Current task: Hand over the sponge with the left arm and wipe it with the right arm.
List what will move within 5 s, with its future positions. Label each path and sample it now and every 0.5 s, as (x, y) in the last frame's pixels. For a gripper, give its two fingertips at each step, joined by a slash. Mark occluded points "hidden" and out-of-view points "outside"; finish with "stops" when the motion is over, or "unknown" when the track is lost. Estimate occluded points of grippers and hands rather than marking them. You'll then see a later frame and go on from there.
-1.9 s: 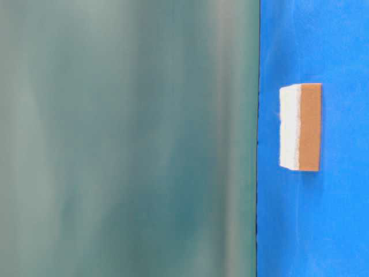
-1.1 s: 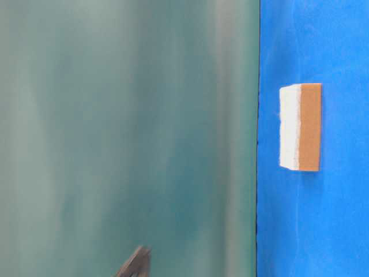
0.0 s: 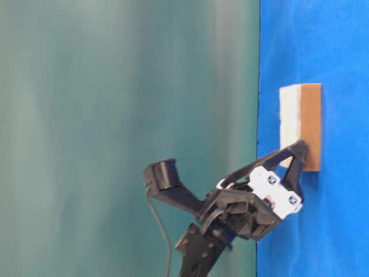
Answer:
white and orange sponge: (300, 127) (298, 128) (263, 132) (215, 141) (197, 148) (197, 148) (197, 148) (211, 152) (214, 156) (215, 138) (219, 123)
left gripper: (304, 143)/(297, 144) (308, 142)/(301, 143) (273, 146)/(266, 147) (224, 158)/(219, 158) (209, 169)/(204, 168) (209, 169)/(205, 168) (209, 169)/(205, 168) (213, 171)/(208, 170) (215, 172)/(210, 171) (192, 195)/(195, 198) (169, 222)/(179, 228)
right gripper: outside outside outside outside outside (119, 45)/(124, 48) (146, 93)/(151, 97) (209, 128)/(213, 124) (226, 137)/(223, 140) (225, 119)/(221, 120) (227, 102)/(223, 103)

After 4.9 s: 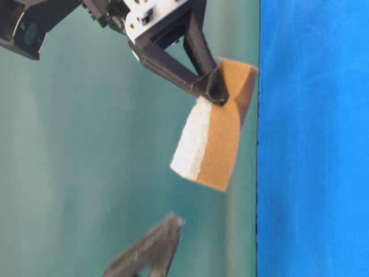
white and orange sponge: (216, 123) (232, 119) (353, 127) (362, 133) (322, 128) (347, 129) (366, 130) (351, 128) (337, 126) (348, 124) (360, 121)
left gripper: (173, 215)/(182, 221) (152, 253)/(164, 259) (149, 252)/(163, 259) (149, 253)/(163, 259) (149, 253)/(163, 259) (150, 252)/(164, 258) (150, 251)/(164, 258) (148, 251)/(162, 257) (147, 250)/(161, 256) (148, 250)/(162, 256) (153, 249)/(167, 255)
right gripper: (224, 103)/(220, 104) (240, 97)/(236, 98) (363, 108)/(356, 108) (368, 116)/(361, 115) (326, 114)/(322, 113) (350, 108)/(348, 108) (367, 104)/(366, 104) (356, 106)/(353, 106) (345, 108)/(340, 107) (353, 105)/(350, 105) (364, 102)/(361, 102)

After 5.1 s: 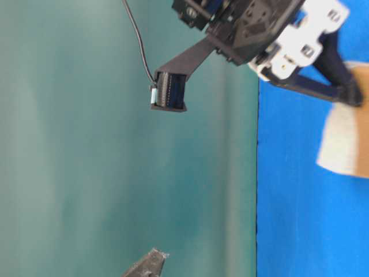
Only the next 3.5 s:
white and orange sponge: (352, 121) (336, 122) (336, 122) stops
right gripper: (360, 104)/(353, 103) (343, 106)/(337, 106) (345, 107)/(338, 107) (350, 109)/(333, 108) (279, 102)/(283, 97) (218, 100)/(225, 94) (157, 50)/(162, 50) outside

